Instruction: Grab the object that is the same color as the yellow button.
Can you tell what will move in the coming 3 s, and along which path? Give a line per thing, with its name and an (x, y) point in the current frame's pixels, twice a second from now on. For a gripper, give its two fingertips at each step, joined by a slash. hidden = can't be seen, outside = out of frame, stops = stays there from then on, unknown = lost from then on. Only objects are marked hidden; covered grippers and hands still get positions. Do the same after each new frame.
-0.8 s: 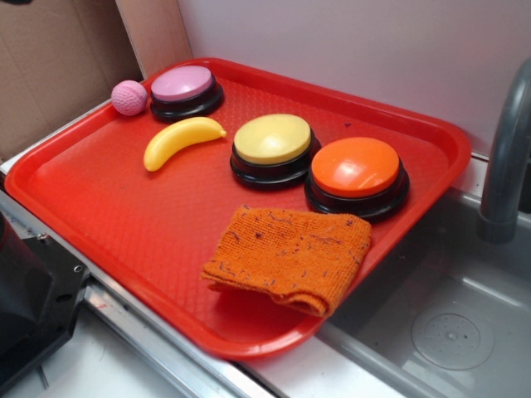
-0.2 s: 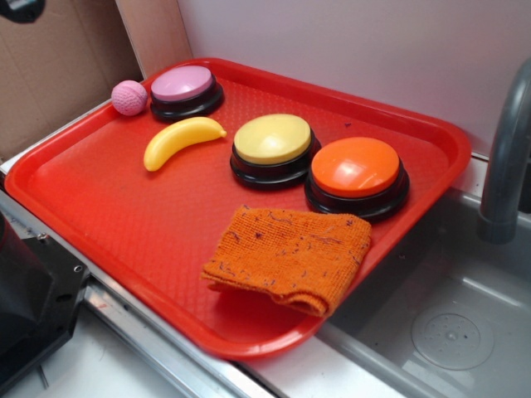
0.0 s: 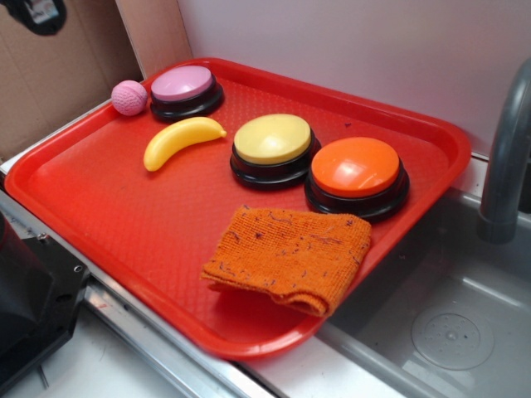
yellow toy banana: (180, 137) (180, 137) (180, 137) (181, 137) (182, 138) (173, 133) (144, 79)
robot's right gripper: (19, 7)/(52, 28) (101, 52)/(129, 77) (151, 103)/(180, 131) (154, 136)/(183, 163) (157, 151)/(179, 172) (155, 154)/(174, 170) (124, 101)/(144, 116)

